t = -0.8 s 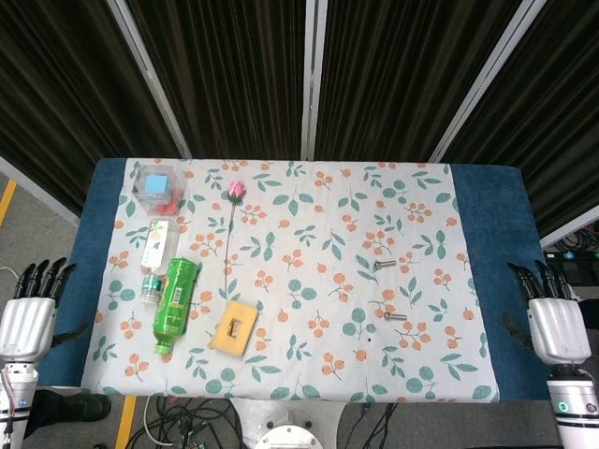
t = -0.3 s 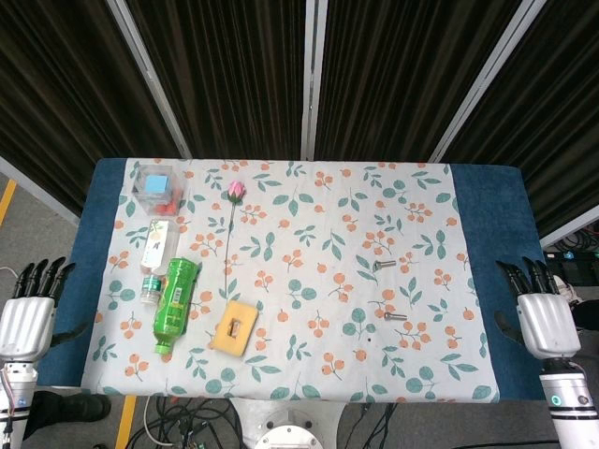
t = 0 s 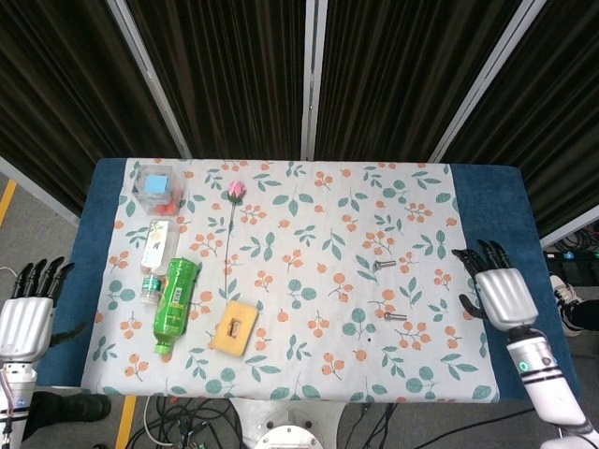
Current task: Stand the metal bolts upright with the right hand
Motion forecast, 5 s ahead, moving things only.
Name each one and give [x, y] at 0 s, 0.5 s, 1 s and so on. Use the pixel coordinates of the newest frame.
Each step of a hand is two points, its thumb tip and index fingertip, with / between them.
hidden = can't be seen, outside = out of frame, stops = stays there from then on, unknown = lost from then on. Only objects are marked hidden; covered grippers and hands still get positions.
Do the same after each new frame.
silver metal bolt: [385, 265] [385, 265] [385, 265] [385, 265] [387, 261] [384, 244] hidden hidden [380, 242] stops
right robot hand: [461, 296]/[453, 251] [410, 268]/[400, 249] [401, 268]/[392, 254] [393, 267]/[387, 258] [392, 262]/[387, 255] [384, 245]/[377, 237] [378, 241]/[368, 235] [380, 243]/[367, 237] [390, 248]/[378, 231] [406, 298]/[398, 279] [405, 315]/[399, 300]

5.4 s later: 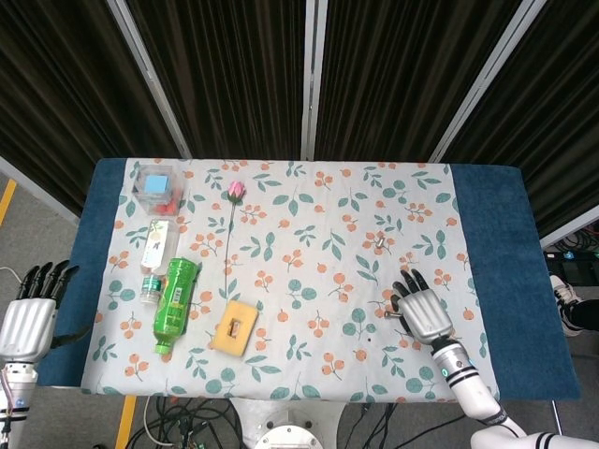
right robot hand: [401, 319]/[396, 310] [401, 322]/[396, 310] [403, 320]/[399, 310] [401, 308]/[396, 300] [392, 283]/[384, 276] [379, 281]/[368, 274] [376, 288]/[364, 281] [377, 294]/[363, 286] [379, 296]/[366, 287] [384, 296]/[370, 287] [384, 296]/[368, 283]

